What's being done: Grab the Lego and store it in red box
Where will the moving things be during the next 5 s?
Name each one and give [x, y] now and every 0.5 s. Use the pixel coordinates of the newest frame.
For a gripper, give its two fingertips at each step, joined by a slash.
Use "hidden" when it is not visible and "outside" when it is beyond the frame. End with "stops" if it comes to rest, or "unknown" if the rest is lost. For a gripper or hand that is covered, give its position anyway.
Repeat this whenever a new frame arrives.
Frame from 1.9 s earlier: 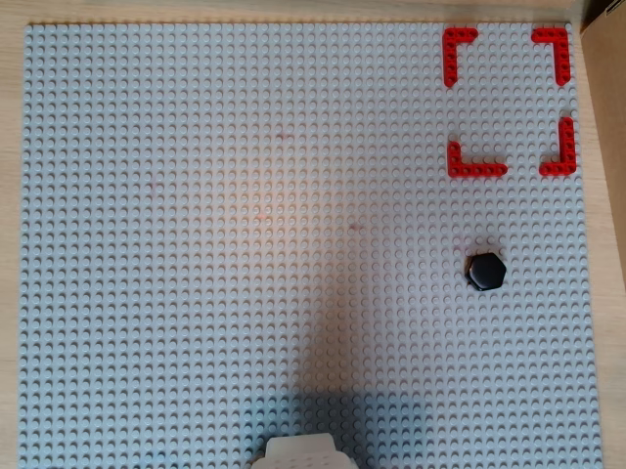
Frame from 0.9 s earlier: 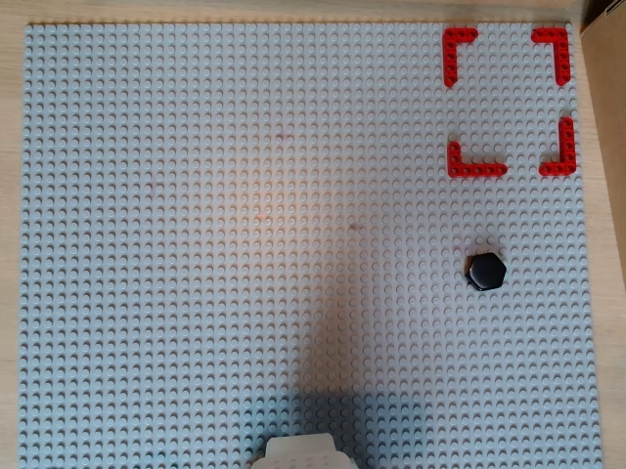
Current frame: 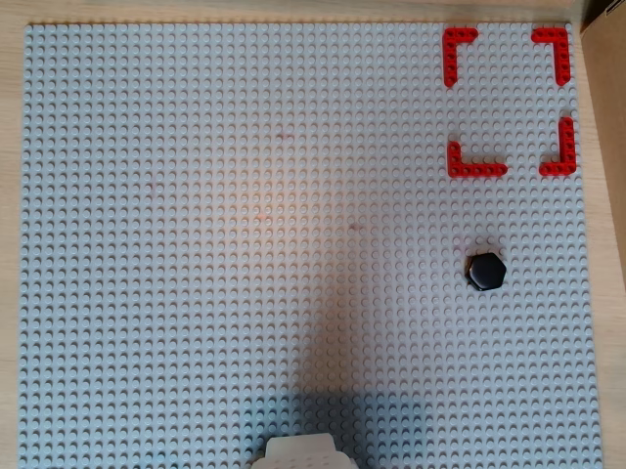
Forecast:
white robot gripper: outside outside outside [372, 184]/[399, 194] [476, 180]/[497, 194] [520, 200]/[551, 222] [492, 233]/[537, 263] [479, 253]/[526, 283] [471, 264]/[515, 291] [451, 243]/[497, 269] [450, 248]/[494, 273]

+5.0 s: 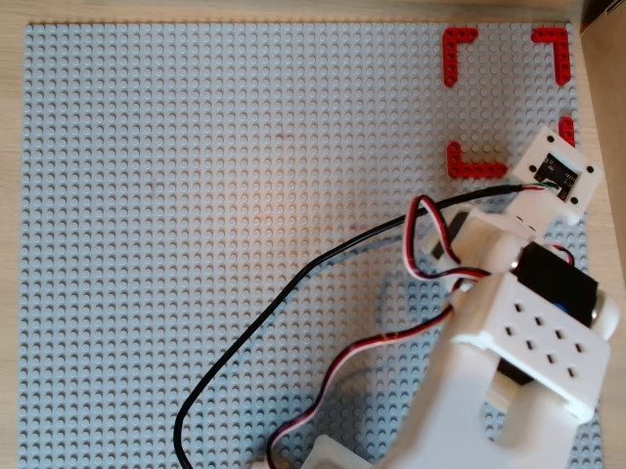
white robot gripper: [450, 248]/[494, 273] [456, 254]/[500, 280] [462, 248]/[504, 272] [466, 241]/[491, 257] [483, 227]/[501, 238] [494, 199]/[521, 216] [497, 169]/[537, 191] [490, 164]/[534, 188] [495, 170]/[537, 193] [502, 172]/[539, 193] [510, 174]/[541, 193]

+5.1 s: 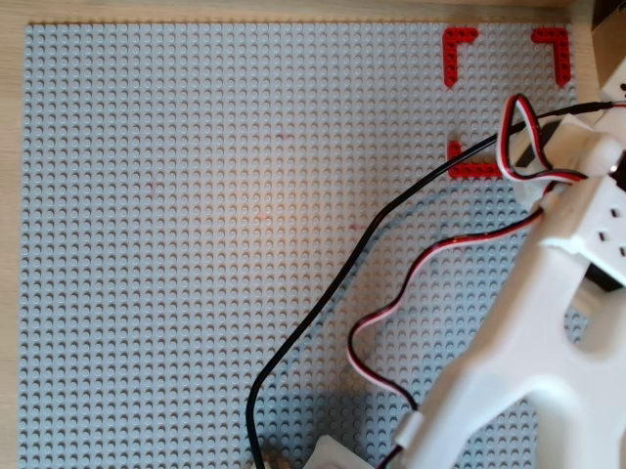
white robot gripper: [512, 175]/[542, 192] [466, 123]/[505, 138] [467, 123]/[504, 137] [469, 122]/[502, 136] [474, 121]/[518, 139] [457, 131]/[511, 150] [342, 230]/[393, 240] outside outside outside outside

